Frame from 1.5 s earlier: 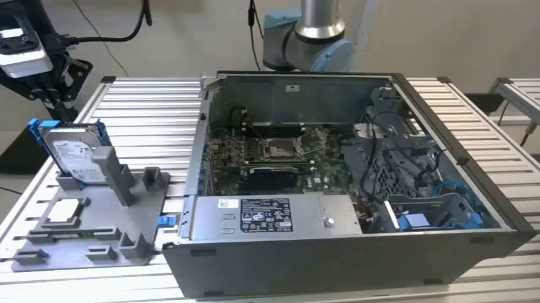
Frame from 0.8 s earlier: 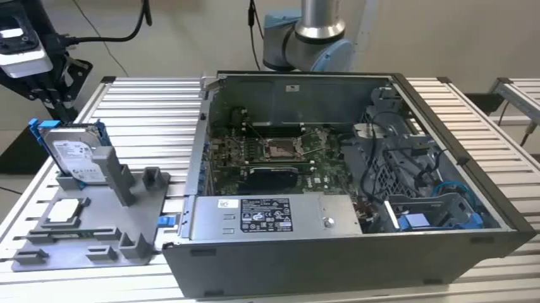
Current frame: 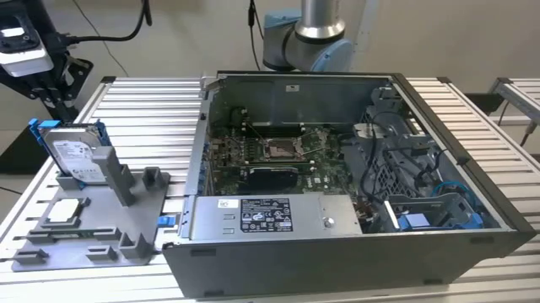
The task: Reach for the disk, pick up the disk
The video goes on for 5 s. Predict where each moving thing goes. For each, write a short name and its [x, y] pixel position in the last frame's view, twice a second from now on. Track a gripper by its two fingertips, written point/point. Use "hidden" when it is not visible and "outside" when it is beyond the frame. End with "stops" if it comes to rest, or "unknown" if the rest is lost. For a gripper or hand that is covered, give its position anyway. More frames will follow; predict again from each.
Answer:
gripper: [74, 118]/[74, 118] [76, 114]/[76, 114] [70, 113]/[70, 113] [62, 113]/[62, 113] [55, 112]/[55, 112] [50, 113]/[50, 113] [47, 113]/[47, 113] stops

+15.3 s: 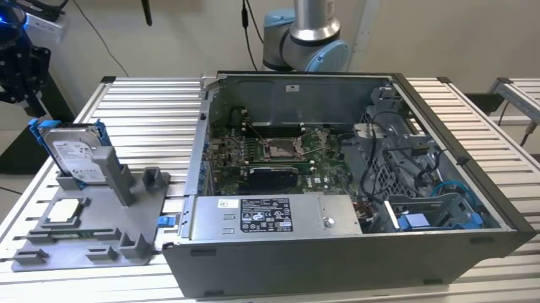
gripper: [41, 115]/[41, 115] [41, 115]/[41, 115] [57, 95]/[13, 124] [58, 96]/[14, 126] [60, 100]/[19, 130] [62, 104]/[24, 134] [63, 105]/[25, 135] [63, 105]/[25, 135] [63, 105]/[25, 135] [65, 107]/[28, 138] [67, 111]/[32, 142]

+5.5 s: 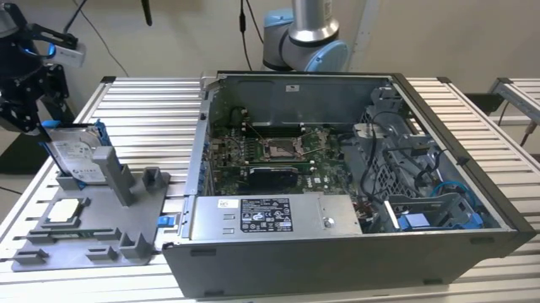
gripper: [70, 114]/[37, 145] [73, 116]/[43, 146] [76, 118]/[48, 148] [77, 121]/[50, 152] [77, 125]/[51, 156] [76, 126]/[53, 157] [77, 127]/[53, 158] [77, 128]/[54, 159] [70, 148]/[70, 148] stops

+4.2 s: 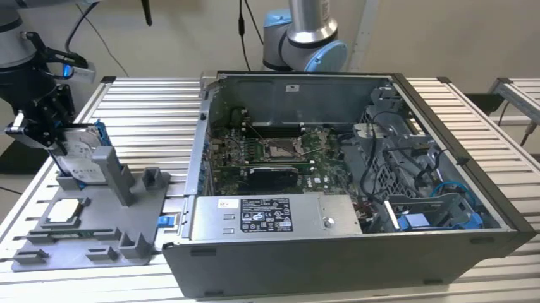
hard disk in blue caddy: [78, 153] [79, 153] [79, 153] [79, 152] [79, 152] [79, 152] [78, 151] [78, 148] [76, 145] [74, 141] [72, 137]
gripper: [70, 148]/[70, 148] [70, 148]/[70, 148] [70, 148]/[70, 148] [70, 148]/[70, 148] [70, 148]/[70, 148] [70, 148]/[70, 148] [69, 146]/[69, 146] [67, 143]/[67, 143] [64, 140]/[64, 140] [62, 135]/[62, 135] [59, 131]/[59, 131]

